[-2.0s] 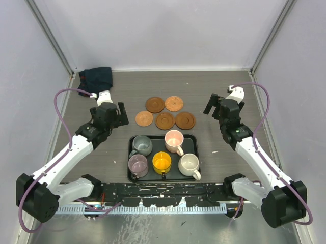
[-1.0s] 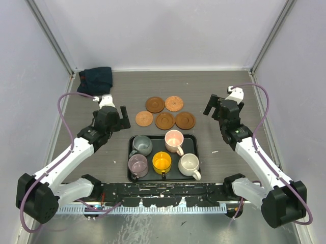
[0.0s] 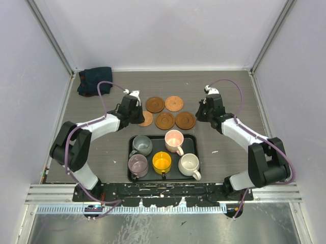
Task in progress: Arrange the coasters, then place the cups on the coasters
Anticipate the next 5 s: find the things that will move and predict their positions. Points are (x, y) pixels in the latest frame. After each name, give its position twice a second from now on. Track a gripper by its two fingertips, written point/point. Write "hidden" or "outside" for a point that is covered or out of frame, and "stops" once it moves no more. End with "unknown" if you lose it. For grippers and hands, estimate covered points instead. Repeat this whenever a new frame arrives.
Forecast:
light woven coaster: (144, 118) (144, 118) (141, 116) (134, 111) (129, 107) (127, 105) stops
brown wooden coaster: (155, 105) (155, 105) (155, 105) (155, 105) (155, 105) (155, 105) (155, 105) (155, 105) (155, 105) (154, 105) (148, 106)
light woven coaster: (174, 104) (174, 104) (174, 104) (174, 104) (174, 104) (174, 104) (174, 104) (174, 104) (174, 104) (176, 104) (186, 103)
brown wooden coaster: (185, 120) (185, 120) (189, 117) (198, 110) (204, 106) stops
robot's left gripper: (143, 119)/(144, 119) (147, 117)/(147, 117) (141, 117)/(142, 117) (132, 111)/(133, 111) (130, 105)/(130, 105) (126, 104)/(126, 104) (130, 92)/(132, 91) (154, 102)/(156, 102) (155, 105)/(157, 104) (151, 105)/(153, 105) (145, 105)/(147, 104)
robot's right gripper: (196, 115)/(197, 115) (187, 117)/(187, 117) (186, 121)/(186, 121) (196, 112)/(196, 112) (208, 103)/(208, 103) (206, 101)/(206, 101) (195, 89)/(195, 89) (172, 99)/(172, 99) (172, 103)/(173, 103) (176, 105)/(177, 105) (186, 103)/(186, 103)

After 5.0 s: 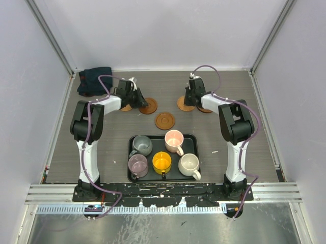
brown wooden coaster: (165, 120) (165, 120) (165, 120) (164, 120) (164, 116) (167, 108) (167, 106) stops
robot's left gripper: (145, 105)/(147, 104) (145, 102)/(148, 102) (143, 97)/(145, 96) (133, 108)/(136, 107) (130, 113)/(133, 112) (130, 114)/(133, 113) (130, 115)/(133, 114) (130, 115)/(133, 114) (130, 116)/(133, 115) (131, 112)/(134, 111) (136, 110)/(144, 108)
robot's right gripper: (186, 103)/(186, 103) (182, 103)/(183, 103) (169, 108)/(169, 108) (167, 120)/(167, 120) (163, 113)/(163, 113) (167, 105)/(168, 105) (167, 104)/(167, 103) (165, 103)/(165, 103) (165, 103)/(165, 103) (164, 95)/(165, 95) (175, 100)/(178, 99)

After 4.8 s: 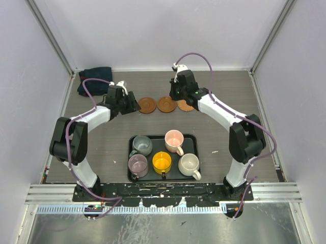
robot's left gripper: (133, 110)/(140, 108) (139, 109)/(148, 107) (141, 105)/(150, 103) (143, 107)/(150, 105) (143, 106)/(151, 104) (145, 105)/(154, 103) (145, 103)/(154, 101) (143, 101)/(152, 99) (146, 100)/(155, 98) (128, 100)/(137, 96) (124, 106)/(132, 102)
robot's right gripper: (170, 94)/(171, 94) (183, 97)/(187, 97) (193, 102)/(193, 102) (199, 101)/(199, 101) (200, 101)/(200, 101) (200, 101)/(200, 101) (199, 102)/(200, 102) (198, 104)/(199, 104) (198, 103)/(198, 103) (210, 96)/(211, 96) (207, 98)/(207, 98)

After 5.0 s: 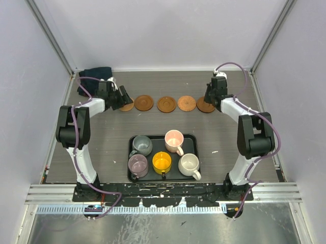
robot's left gripper: (123, 105)/(132, 101) (121, 105)/(130, 101) (121, 105)/(130, 101) (123, 106)/(131, 101) (123, 102)/(131, 98) (122, 103)/(131, 98) (120, 100)/(129, 96) (114, 106)/(126, 102) (116, 118)/(129, 116) (116, 128)/(130, 127) (116, 133)/(131, 132)
robot's right gripper: (206, 98)/(206, 98) (205, 101)/(205, 101) (208, 103)/(208, 103) (209, 105)/(209, 105) (211, 104)/(211, 104) (208, 103)/(209, 103) (203, 88)/(204, 88) (199, 98)/(206, 99) (202, 108)/(212, 108) (201, 120)/(212, 119) (193, 129)/(205, 127)

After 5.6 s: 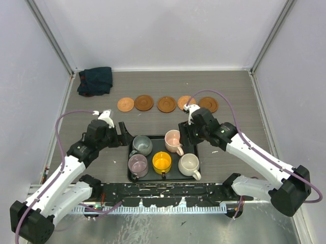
pink mug: (174, 141) (174, 141) (174, 141) (174, 141) (174, 141) (174, 141) (178, 137) (187, 120) (197, 106) (204, 101) (210, 98)
robot's right gripper: (180, 142)/(191, 137) (176, 154)/(185, 149) (176, 154)/(183, 150) (176, 153)/(182, 150) (178, 152)/(181, 151) (178, 152)/(181, 151) (181, 148)/(184, 146) (187, 133)/(190, 132) (204, 109)/(207, 109) (212, 106)/(215, 106) (210, 106)/(212, 106)

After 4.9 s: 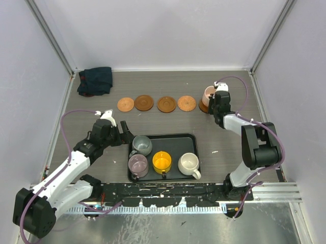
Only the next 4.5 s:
robot's right gripper: (210, 106)/(213, 106) (209, 105)/(211, 105) (209, 107)/(212, 107) (209, 107)/(212, 107) (210, 107)/(212, 108) (209, 108)/(212, 108) (209, 107)/(214, 108) (208, 104)/(216, 104) (201, 104)/(212, 104) (186, 142)/(197, 140)

